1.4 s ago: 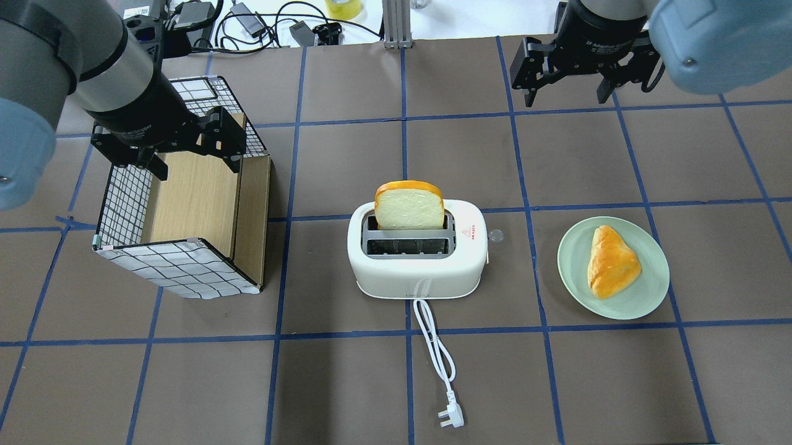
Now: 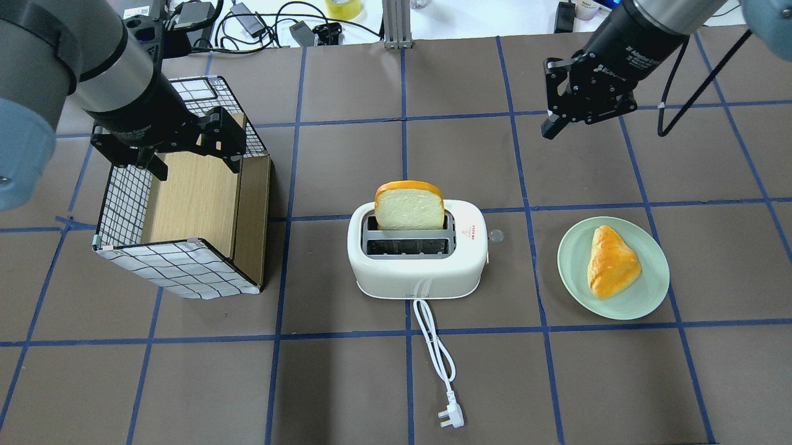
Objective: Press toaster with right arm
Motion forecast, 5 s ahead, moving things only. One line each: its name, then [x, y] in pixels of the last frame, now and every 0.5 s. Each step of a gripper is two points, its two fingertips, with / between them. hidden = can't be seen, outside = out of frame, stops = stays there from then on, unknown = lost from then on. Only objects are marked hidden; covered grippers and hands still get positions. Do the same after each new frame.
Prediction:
bread slice: [410, 209] [410, 209] [410, 209] [410, 209] [410, 209] [410, 209] [411, 219] [413, 226] [413, 230] [410, 225] [410, 213]
robot's right gripper: [541, 134]/[548, 136] [514, 166]/[514, 166] [488, 195]/[488, 195] [488, 211]/[488, 211] [493, 224]/[493, 224] [498, 235]/[498, 235] [496, 240]/[496, 240] [496, 242]/[496, 242] [497, 249]/[497, 249] [500, 241]/[500, 241] [518, 211]/[518, 211]

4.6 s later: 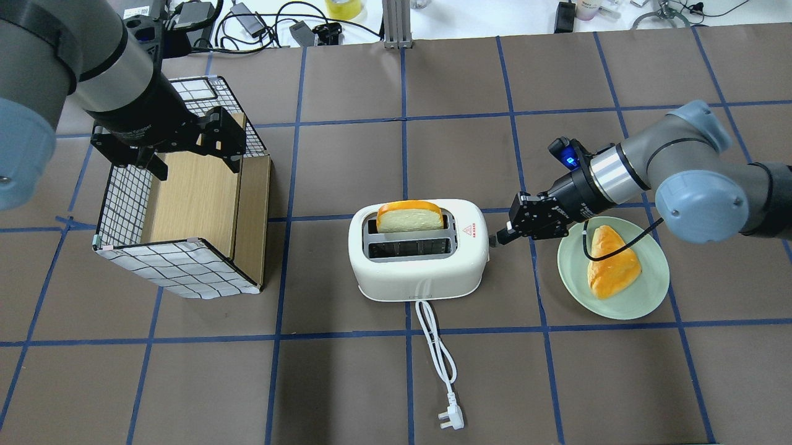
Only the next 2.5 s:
robot's right gripper: [502, 238]/[502, 238] [522, 205]/[522, 205] [580, 152]/[580, 152] [592, 137]/[592, 137] [561, 115]/[568, 115] [529, 106]/[583, 103]

